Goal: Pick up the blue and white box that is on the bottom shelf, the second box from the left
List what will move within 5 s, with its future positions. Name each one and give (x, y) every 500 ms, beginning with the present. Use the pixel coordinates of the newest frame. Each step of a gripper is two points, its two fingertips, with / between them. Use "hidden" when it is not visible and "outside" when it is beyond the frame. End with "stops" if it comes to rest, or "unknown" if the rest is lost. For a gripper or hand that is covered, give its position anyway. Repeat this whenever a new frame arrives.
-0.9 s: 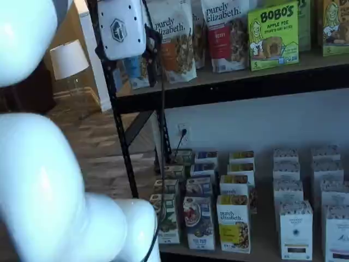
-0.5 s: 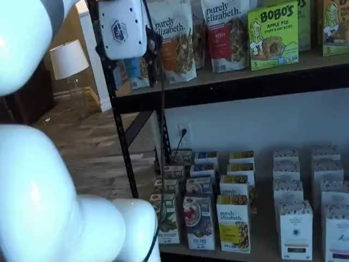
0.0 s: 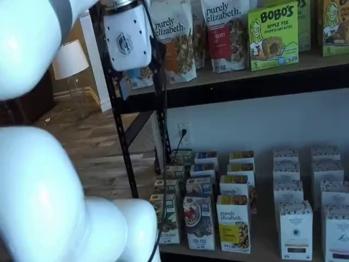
gripper: (127, 95)/(157, 91) (132, 116)/(161, 114) (139, 137)/(167, 135) (149, 156)/(175, 154) (152, 162)/(176, 162) (155, 168)/(178, 168) (157, 176)/(180, 176) (159, 186)/(181, 187) (166, 190)/(187, 190) (172, 193)/(193, 192) (176, 198)/(196, 198)

